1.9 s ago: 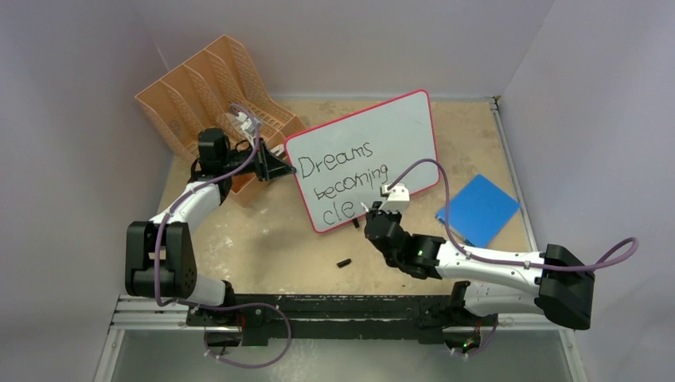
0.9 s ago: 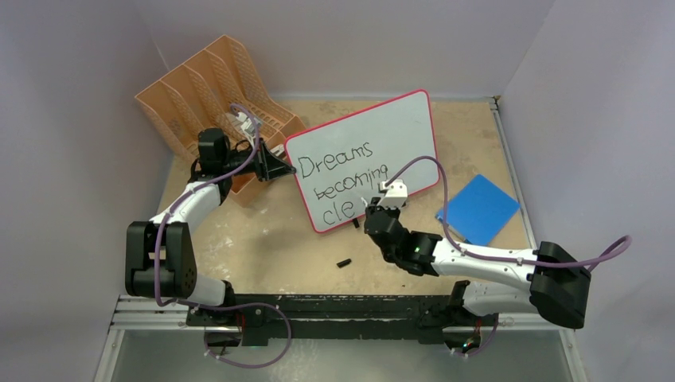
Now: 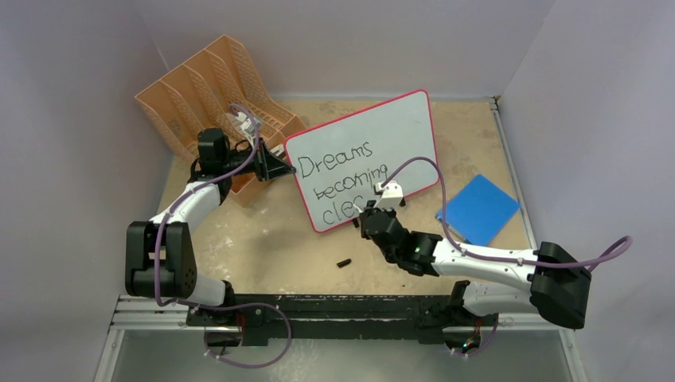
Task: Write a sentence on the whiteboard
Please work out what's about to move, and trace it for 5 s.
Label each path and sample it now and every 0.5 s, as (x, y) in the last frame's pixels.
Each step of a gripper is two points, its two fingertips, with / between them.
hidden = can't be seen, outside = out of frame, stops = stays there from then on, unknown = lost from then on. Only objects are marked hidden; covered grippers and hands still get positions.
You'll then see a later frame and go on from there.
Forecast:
white marker pen: (364, 214) (368, 219) (372, 217) (372, 211) (371, 210) (371, 210) (371, 212) (374, 218) (376, 214) (377, 208) (378, 205)
robot's right gripper: (362, 213)/(365, 213) (365, 218)/(368, 218) (370, 217)/(373, 217) (370, 209)/(373, 209) (370, 209)/(372, 209) (370, 209)/(372, 209) (370, 209)/(372, 209) (372, 216)/(374, 217) (375, 213)/(378, 213) (375, 206)/(378, 206) (375, 202)/(378, 202)

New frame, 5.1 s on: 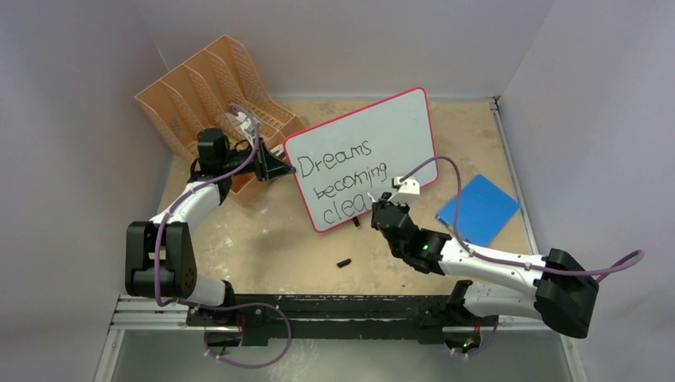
white marker pen: (378, 205) (378, 208) (380, 212) (381, 215) (382, 215) (381, 212) (381, 210) (383, 207) (388, 202) (393, 198) (399, 196)
robot's left gripper: (294, 168)/(295, 168) (294, 168)/(295, 168) (294, 168)/(295, 168) (294, 168)/(295, 168) (294, 168)/(295, 168) (294, 168)/(295, 168) (294, 168)/(295, 168) (294, 168)/(295, 168) (294, 168)/(295, 168) (293, 167)/(295, 168) (276, 157)/(289, 165)
robot's right gripper: (375, 202)/(377, 203) (376, 204)/(378, 204) (378, 210)/(381, 210) (379, 213)/(381, 214) (379, 209)/(382, 209) (378, 208)/(380, 208) (378, 206)/(381, 206) (380, 203)/(383, 204) (384, 199)/(386, 200) (391, 195)/(393, 195) (398, 194)/(400, 194)

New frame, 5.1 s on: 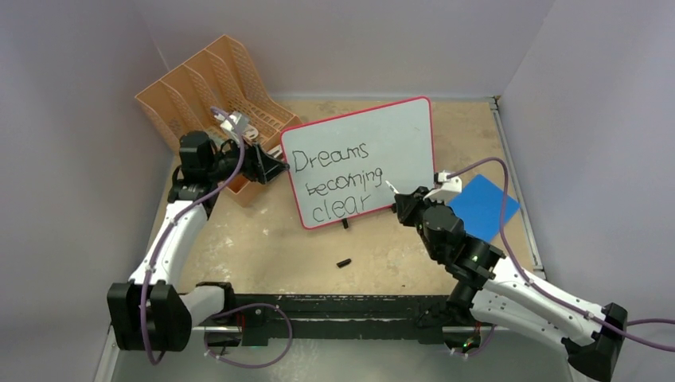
white marker pen: (400, 195) (402, 194) (402, 194) (403, 194) (404, 194) (405, 195) (406, 195) (403, 195) (401, 194) (377, 208) (366, 214)
black marker cap: (344, 263) (344, 263) (344, 263) (344, 263) (344, 263) hidden hidden hidden hidden (339, 213) (337, 212)
robot's left gripper: (274, 157)/(288, 165) (291, 189)/(307, 197) (313, 231)/(328, 241) (332, 254)/(343, 266) (341, 253)/(349, 263) (343, 256)/(348, 262) (343, 262)/(346, 269) (341, 263)/(343, 266) (340, 240)/(341, 243) (337, 215)/(338, 218) (336, 211)/(337, 214)
robot's right gripper: (398, 194)/(401, 194) (401, 193)/(404, 193) (402, 194)/(404, 194) (403, 194)/(405, 194) (404, 193)/(406, 194) (405, 195)/(408, 195) (406, 195)/(408, 195) (406, 195)/(408, 195) (401, 193)/(404, 193) (374, 210)/(376, 210) (366, 213)/(368, 212)

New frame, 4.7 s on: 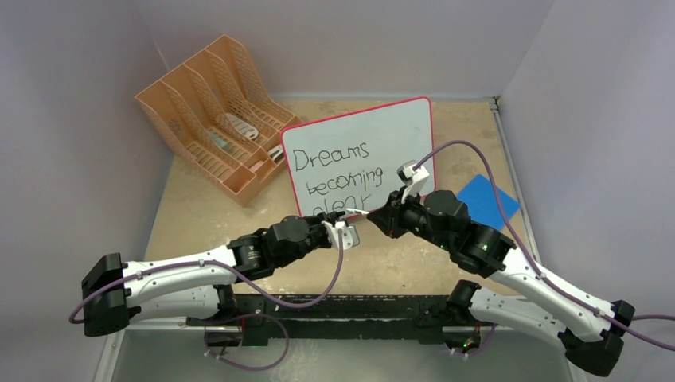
white marker pen: (368, 214) (365, 214) (365, 214) (365, 214) (364, 215) (361, 219) stops
robot's left gripper: (337, 212)/(338, 215) (336, 209)/(337, 212) (335, 209)/(336, 212) (335, 209)/(336, 212) (336, 211)/(337, 214) (336, 218)/(336, 221) (335, 222)/(335, 225) (360, 229)/(360, 230) (337, 218)/(341, 238) (332, 211)/(336, 232) (333, 215)/(335, 232)
robot's right gripper: (369, 213)/(371, 212) (367, 213)/(368, 212) (368, 214)/(370, 213) (368, 214)/(370, 212) (366, 215)/(368, 213) (359, 220)/(361, 218) (354, 223)/(355, 221) (349, 224)/(351, 223) (357, 216)/(359, 215) (357, 219)/(359, 217) (356, 222)/(357, 221)

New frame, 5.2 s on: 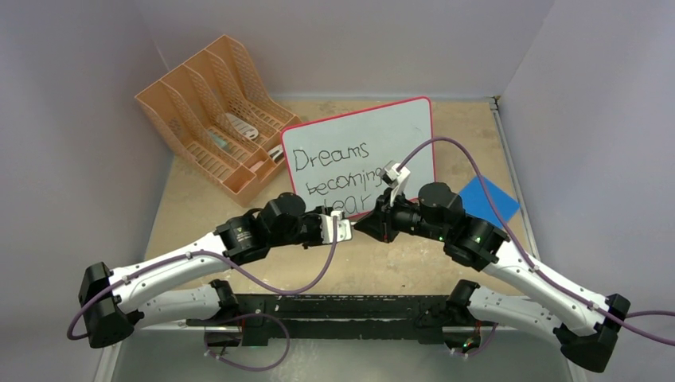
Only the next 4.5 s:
white marker pen: (359, 224) (357, 224) (354, 223) (353, 223) (356, 239) (357, 250) (358, 252) (358, 256) stops
robot's left gripper: (335, 220)/(336, 231) (336, 226)/(337, 230) (331, 228)/(332, 232) (329, 225)/(330, 230) (322, 202)/(330, 224) (284, 165)/(310, 185) (250, 155)/(284, 164) (230, 157)/(266, 161) (201, 178)/(239, 178) (189, 191)/(227, 189)
robot's right gripper: (355, 223)/(357, 221) (353, 225)/(355, 223) (347, 227)/(349, 226) (347, 224)/(349, 223) (360, 241)/(362, 240) (355, 251)/(357, 250) (357, 247)/(363, 247) (365, 238)/(377, 238) (413, 179)/(438, 186) (463, 178)/(488, 195)

